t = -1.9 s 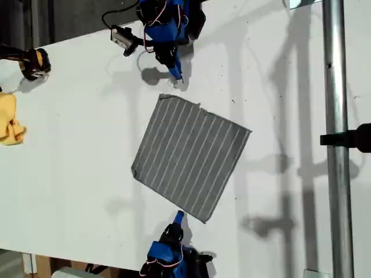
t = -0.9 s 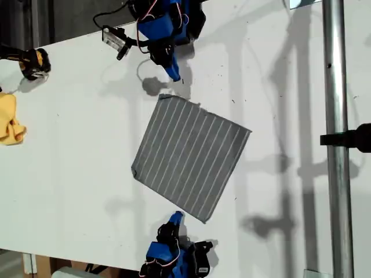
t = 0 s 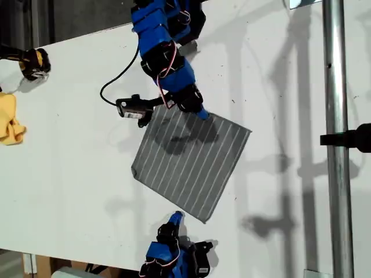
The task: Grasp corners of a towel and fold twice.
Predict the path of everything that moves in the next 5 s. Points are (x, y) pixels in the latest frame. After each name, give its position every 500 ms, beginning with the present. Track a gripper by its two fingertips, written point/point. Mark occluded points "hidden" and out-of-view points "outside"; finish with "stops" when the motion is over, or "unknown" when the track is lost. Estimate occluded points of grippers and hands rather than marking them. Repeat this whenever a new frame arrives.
robot's right gripper: (201, 116)/(201, 116) (221, 123)/(221, 123) (231, 125)/(232, 128) (233, 128)/(242, 140) (235, 124)/(245, 136) (234, 130)/(243, 141) (233, 129)/(242, 140) (230, 123)/(236, 130) (227, 116)/(228, 117) stops

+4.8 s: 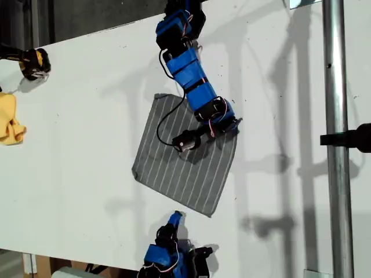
robot's left gripper: (179, 210)/(179, 210) (179, 210)/(179, 210) (185, 210)/(185, 210) (193, 213)/(182, 216) (197, 212)/(184, 216) (201, 212)/(190, 216) (205, 210)/(195, 215) (208, 209)/(200, 212) (207, 205)/(207, 205) (207, 197)/(207, 197) (195, 191)/(195, 192)
robot's right gripper: (227, 117)/(227, 118) (226, 120)/(226, 120) (226, 121)/(226, 121) (225, 121)/(226, 122) (225, 121)/(226, 122) (225, 121)/(225, 121) (226, 121)/(226, 121) (227, 121)/(227, 121) (227, 121)/(227, 121) (226, 130)/(226, 130) (215, 124)/(215, 125)

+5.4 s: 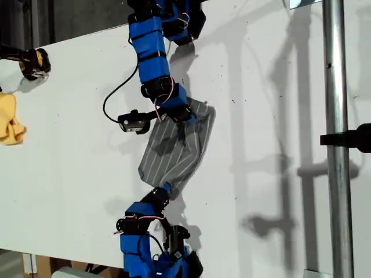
grey striped towel: (176, 145) (167, 141) (157, 138) (156, 137) (159, 138) (161, 139) stops
robot's left gripper: (172, 182)/(172, 182) (150, 169)/(150, 169) (133, 166)/(133, 166) (131, 164)/(130, 165) (149, 169)/(148, 169) (160, 178)/(160, 178) (157, 180)/(156, 180) (154, 181)/(146, 188) (143, 187)/(135, 198) (155, 206)/(153, 209) (173, 204)/(172, 205)
robot's right gripper: (190, 117)/(190, 117) (160, 104)/(160, 104) (140, 93)/(140, 93) (142, 91)/(142, 91) (164, 95)/(164, 95) (176, 95)/(176, 95) (175, 96)/(175, 96) (171, 88)/(174, 103) (160, 75)/(160, 95) (171, 66)/(166, 81) (182, 68)/(176, 84)

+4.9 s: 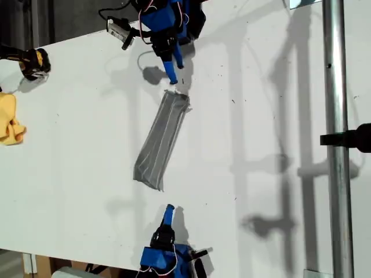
grey striped towel: (161, 140) (161, 140) (160, 140) (159, 140) (159, 138) (163, 119) (166, 111) (159, 123) (157, 130) (157, 133) (155, 136)
robot's right gripper: (180, 68)/(174, 81) (181, 74)/(177, 95) (178, 83)/(176, 105) (172, 87)/(169, 105) (168, 95)/(168, 96) (168, 75)/(168, 75) (169, 76)/(168, 76) (154, 104)/(153, 104) (145, 119)/(145, 119) (153, 134)/(153, 135) (146, 142)/(146, 147)

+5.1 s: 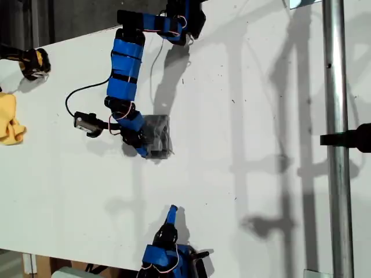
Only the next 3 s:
grey striped towel: (155, 137) (152, 145) (155, 145) stops
robot's left gripper: (175, 206)/(174, 207) (175, 206)/(174, 207) (175, 206)/(174, 207) (174, 206)/(174, 206) (176, 201)/(176, 201) (184, 208)/(183, 214) (186, 210)/(183, 213)
robot's right gripper: (142, 146)/(141, 150) (138, 148)/(135, 164) (136, 146)/(135, 166) (142, 104)/(142, 105) (166, 84)/(166, 84) (172, 72)/(171, 74) (173, 71)/(172, 73)

